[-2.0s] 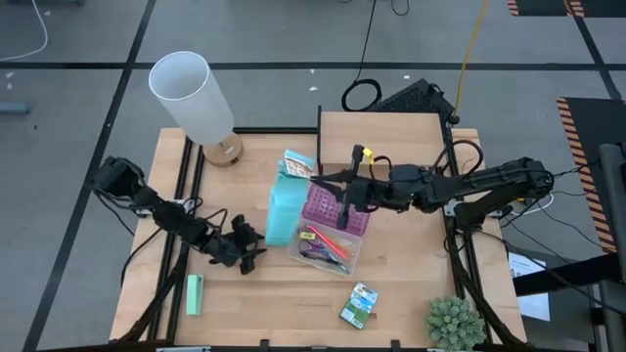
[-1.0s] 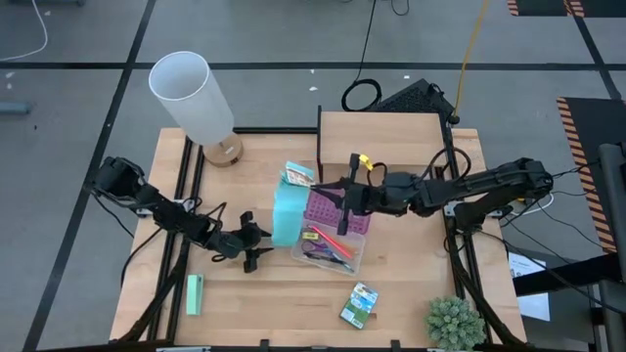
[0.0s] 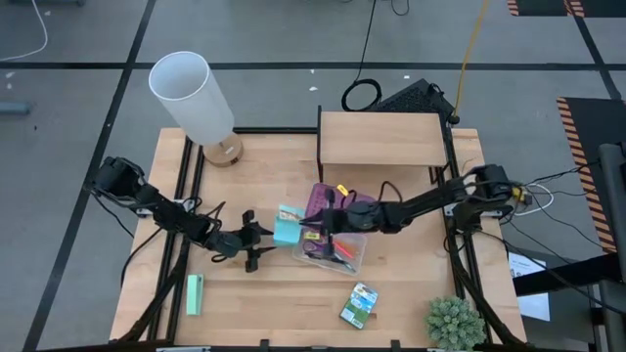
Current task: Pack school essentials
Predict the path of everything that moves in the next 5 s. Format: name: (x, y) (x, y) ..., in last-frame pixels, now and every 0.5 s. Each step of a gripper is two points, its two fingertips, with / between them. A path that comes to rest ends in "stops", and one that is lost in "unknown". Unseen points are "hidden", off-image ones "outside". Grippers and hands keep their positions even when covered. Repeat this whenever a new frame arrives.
teal accordion sticky note pad: (289, 225) (290, 228) (290, 231) (289, 234) stops
robot's right gripper: (299, 222)/(299, 222) (296, 228)/(296, 228) (297, 232)/(298, 228) (295, 243)/(297, 227) (290, 248)/(294, 227) (287, 253)/(290, 232) (284, 254)/(285, 237) (284, 255)/(285, 235) (283, 260)/(283, 240) (287, 253)/(287, 243) (289, 252)/(288, 243)

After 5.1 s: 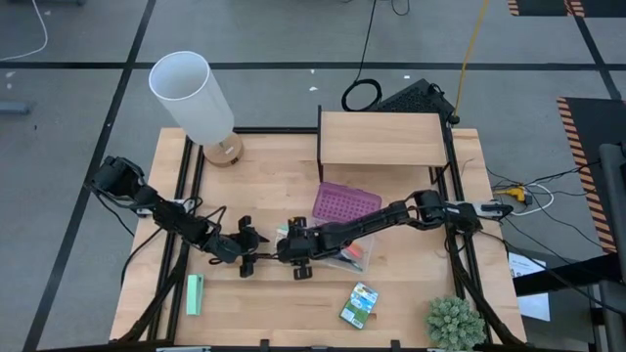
robot's left gripper: (269, 243)/(270, 255) (270, 241)/(271, 254) (266, 231)/(268, 244) (274, 238)/(274, 252) (291, 242)/(290, 255) (292, 244)/(292, 251) (292, 250)/(292, 250) (290, 246)/(290, 246) (290, 243)/(290, 243) (291, 236)/(291, 236) (290, 234)/(290, 234)
robot's right gripper: (289, 252)/(288, 243) (288, 257)/(287, 248) (281, 243)/(282, 234) (295, 255)/(295, 246) (316, 240)/(317, 230) (330, 231)/(331, 222) (330, 231)/(332, 221) (330, 231)/(331, 221) (329, 232)/(330, 222) (304, 239)/(306, 227) (289, 242)/(291, 229)

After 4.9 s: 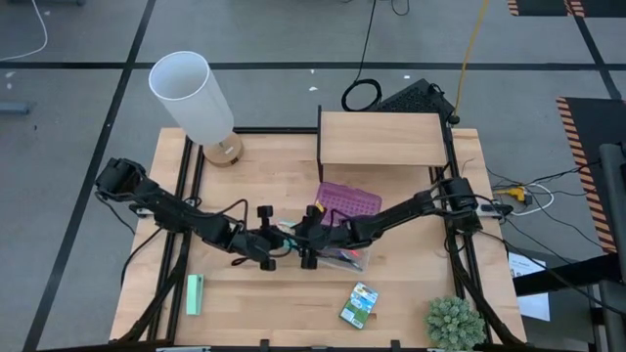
teal accordion sticky note pad: (290, 236) (290, 236) (289, 236) (289, 237) (288, 236) (286, 229) (286, 216) (282, 199) (278, 188) stops
robot's left gripper: (290, 234)/(290, 234) (290, 234)/(290, 235) (281, 230)/(281, 241) (281, 231)/(281, 234) (281, 230)/(281, 231) (276, 219)/(276, 219) (272, 195)/(272, 195) (263, 164)/(263, 164) (252, 139)/(252, 139) stops
robot's right gripper: (289, 244)/(291, 228) (289, 237)/(289, 235) (289, 236)/(289, 235) (289, 236)/(289, 236) (289, 238)/(289, 233) (295, 237)/(298, 219) (302, 247)/(302, 232) (301, 246)/(301, 232) (296, 245)/(296, 233) (295, 237)/(294, 227) (293, 234)/(292, 229)

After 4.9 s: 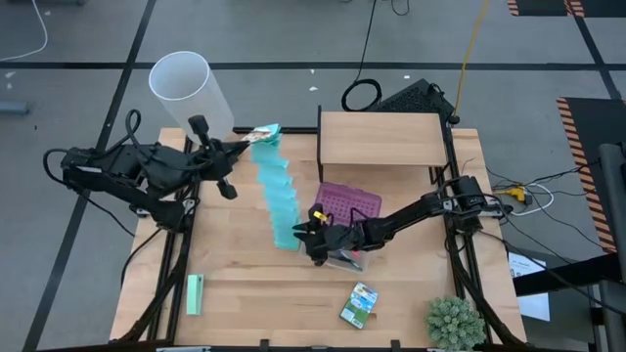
teal accordion sticky note pad: (277, 188) (278, 189) (280, 199) (283, 218) (287, 233) (288, 238) (288, 241) (288, 231) stops
robot's left gripper: (250, 140)/(250, 140) (250, 141)/(250, 142) (257, 160)/(257, 161) (272, 204)/(272, 204) (273, 229)/(273, 229) (283, 241)/(283, 241) (283, 244)/(283, 250) (282, 240)/(283, 248) (270, 230)/(274, 246) (278, 233)/(282, 248) (288, 238)/(288, 239)
robot's right gripper: (293, 233)/(293, 228) (292, 233)/(292, 231) (291, 229)/(291, 229) (292, 231)/(292, 231) (292, 239)/(292, 239) stops

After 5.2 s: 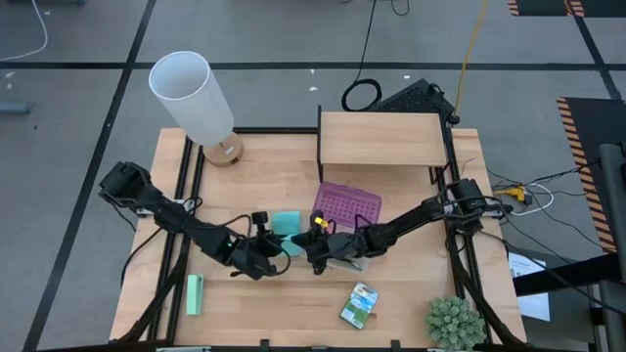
teal accordion sticky note pad: (287, 233) (283, 237) (279, 242) (274, 248) (271, 252) stops
robot's left gripper: (287, 236)/(287, 237) (272, 239)/(272, 239) (271, 247)/(271, 248) (273, 255)/(270, 270) (261, 242)/(259, 258) (269, 238)/(267, 254) (271, 242)/(269, 258) (280, 238)/(280, 251) (280, 234)/(280, 251) (267, 224)/(272, 248) (278, 219)/(277, 239)
robot's right gripper: (292, 240)/(291, 238) (299, 237)/(300, 224) (299, 242)/(299, 228) (301, 242)/(301, 228) (299, 249)/(299, 235) (298, 246)/(300, 232) (291, 249)/(292, 234) (289, 252)/(288, 239) (287, 256)/(286, 243) (292, 255)/(291, 243) (296, 253)/(295, 241)

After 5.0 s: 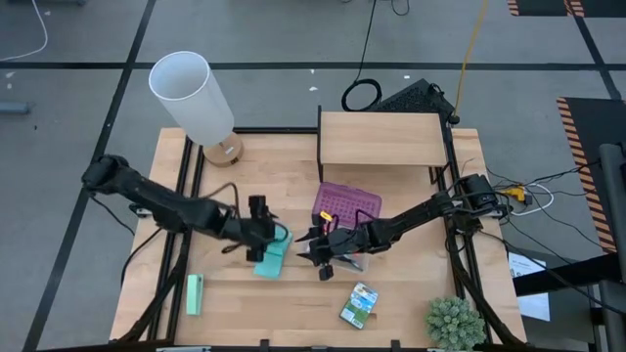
robot's left gripper: (278, 219)/(277, 239) (280, 209)/(279, 219) (275, 244)/(272, 254) (275, 247)/(274, 258) (281, 212)/(281, 222) (279, 247)/(277, 257) (266, 274)/(265, 284) (274, 238)/(274, 249) (277, 233)/(277, 234) (279, 230)/(278, 243) (277, 247)/(277, 248)
robot's right gripper: (296, 253)/(295, 241) (298, 247)/(296, 236) (299, 244)/(298, 232) (300, 244)/(298, 232) (304, 239)/(302, 228) (306, 239)/(304, 228) (306, 239)/(304, 228) (299, 240)/(299, 228) (300, 240)/(300, 234) stops

